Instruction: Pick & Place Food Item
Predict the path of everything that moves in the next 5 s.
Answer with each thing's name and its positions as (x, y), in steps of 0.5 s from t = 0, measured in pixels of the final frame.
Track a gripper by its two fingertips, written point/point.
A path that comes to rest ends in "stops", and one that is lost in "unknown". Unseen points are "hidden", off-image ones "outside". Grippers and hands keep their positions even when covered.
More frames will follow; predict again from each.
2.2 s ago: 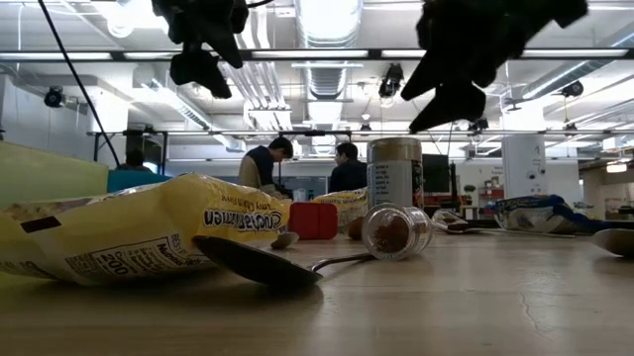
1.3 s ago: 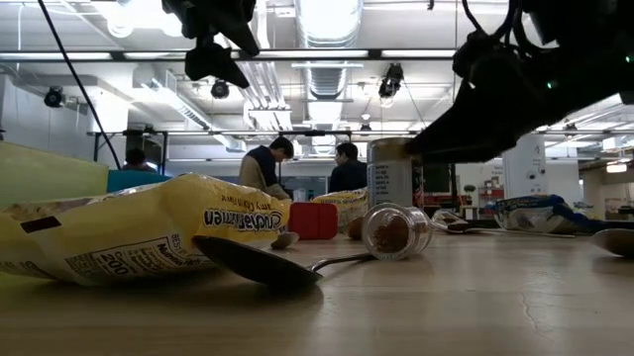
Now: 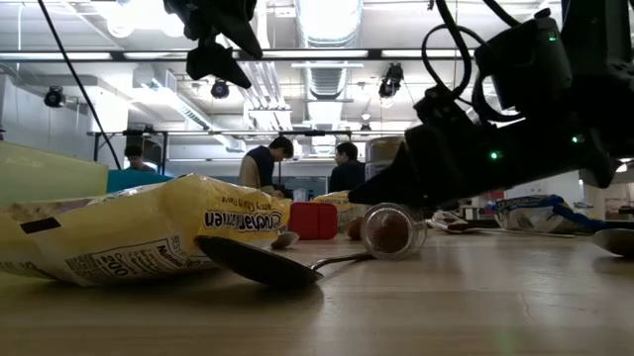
spice jar with gold lid: (393, 192) (401, 167) (414, 103) (428, 18) (416, 16) (406, 14) (402, 12) (394, 9) (388, 5) (378, 3) (336, 21)
robot's left gripper: (249, 87)/(259, 58) (248, 85)/(257, 51) (297, 13)/outside outside outside (371, 3)/outside outside outside outside outside (342, 4)/outside
robot's right gripper: (350, 196)/(369, 200) (359, 188)/(372, 196) (375, 86)/(380, 123) outside/(390, 42) outside/(375, 39) outside/(370, 40) outside/(364, 28) outside/(357, 20) outside/(348, 16) outside/(347, 22) outside/(361, 46)

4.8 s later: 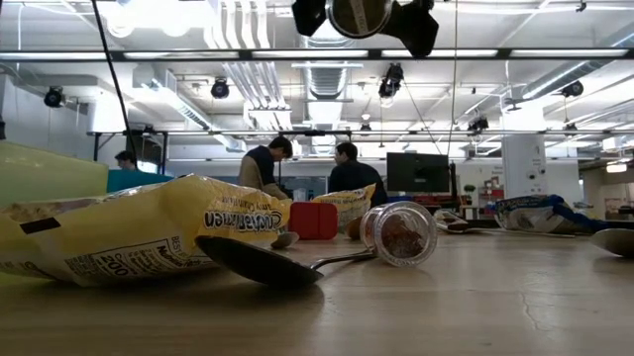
spice jar with gold lid: (359, 7) (303, 42) (243, 107) (191, 161) (178, 179) (172, 192) (170, 197) (172, 197) (172, 190) (171, 184) (184, 188)
robot's left gripper: outside (305, 43)/(314, 11) (238, 108)/(258, 100) (181, 141)/(207, 142) (170, 159)/(198, 159) (161, 172)/(188, 172) (159, 175)/(186, 176) (164, 178)/(190, 179) (166, 162)/(191, 167) (165, 154)/(190, 160) (175, 165)/(201, 165)
robot's right gripper: outside/(351, 28) outside/(378, 47) outside/(396, 36) outside/(399, 38) outside/(398, 36) outside/(398, 36) outside/(398, 36) outside/(398, 36) stops

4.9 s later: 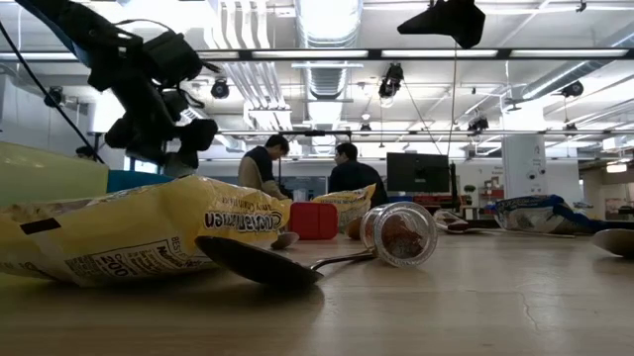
spice jar with gold lid: (178, 186) (205, 195) (222, 200) stops
robot's left gripper: (171, 165)/(197, 166) (203, 167)/(227, 166) (214, 182)/(239, 183) (208, 187)/(239, 189) (209, 169)/(243, 167) (241, 140)/(267, 114) (253, 115)/(276, 84) (251, 118)/(275, 85) (251, 118)/(276, 84) stops
robot's right gripper: outside/(399, 31) outside/(398, 31) outside/(399, 29) outside/(399, 29) outside/(399, 29) (392, 19)/(412, 56) (465, 117)/(497, 118) (523, 181)/(543, 172) (538, 200)/(551, 188) (548, 211)/(562, 198) (549, 208)/(553, 204)

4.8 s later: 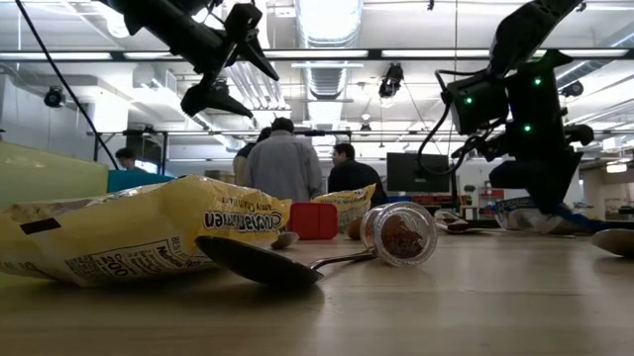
blue and white snack bag: (543, 216) (522, 201) (499, 174) (468, 101) (439, 58) (404, 30) (356, 8) (341, 3) (333, 1) (325, 1) (317, 1)
robot's left gripper: (252, 116)/(277, 80) (252, 116)/(277, 80) (252, 116)/(277, 80) (284, 78)/(296, 31) (314, 49)/(315, 7) (322, 25)/outside (321, 13)/outside outside outside outside outside
robot's right gripper: (549, 212)/(559, 202) (540, 200)/(541, 200) (502, 146)/(503, 146) (472, 57)/(472, 57) (445, 19)/(445, 19) outside outside outside outside outside outside

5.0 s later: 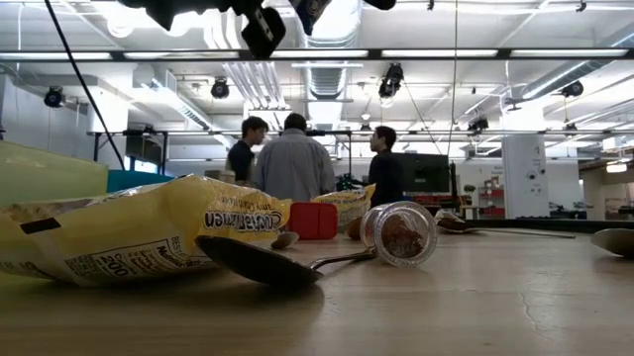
blue and white snack bag: (317, 1) (292, 39) (267, 76) (230, 91) (154, 112) (96, 126) (75, 145) (64, 166) (59, 174) (60, 174) (50, 177)
robot's left gripper: outside outside (265, 30)/(265, 30) (226, 45)/(226, 45) (160, 68)/(160, 68) (110, 85)/(110, 85) (79, 103)/(79, 103) (56, 139)/(56, 139) (66, 148)/(66, 148) (84, 136)/(84, 136) (46, 145)/(46, 145)
robot's right gripper: outside outside outside/(356, 14) (382, 35)/(387, 60) (405, 87)/(414, 97) (422, 122)/(431, 128) (422, 126)/(430, 131) (423, 127)/(431, 134) (423, 128)/(431, 134) (424, 128)/(432, 134) (427, 131)/(434, 137)

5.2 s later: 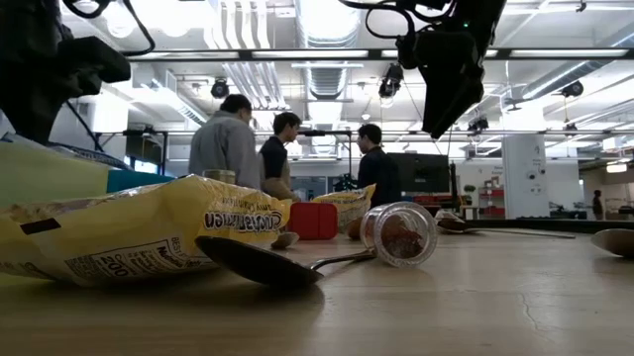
metal spoon: (503, 229) (503, 229) (503, 229) (503, 229) (503, 229) (503, 229) (501, 230) (497, 224) (453, 158) (396, 67) (363, 47)
robot's left gripper: (35, 149)/(35, 149) (15, 162)/(15, 162) outside/(9, 161) (19, 144)/(59, 141) (114, 118)/(146, 100) (162, 93)/(189, 64) (162, 93)/(188, 64) (162, 92)/(188, 63) (191, 76)/(216, 43) (286, 56)/(303, 19) (315, 61)/(330, 26)
robot's right gripper: (427, 131)/(434, 137) (428, 130)/(435, 137) (429, 130)/(435, 136) (432, 136)/(440, 142) (476, 188)/(487, 187) (482, 216)/(494, 214) (487, 240)/(494, 238) (481, 231)/(482, 231) (451, 170)/(452, 170) (380, 51)/(380, 52) (350, 40)/(350, 41)

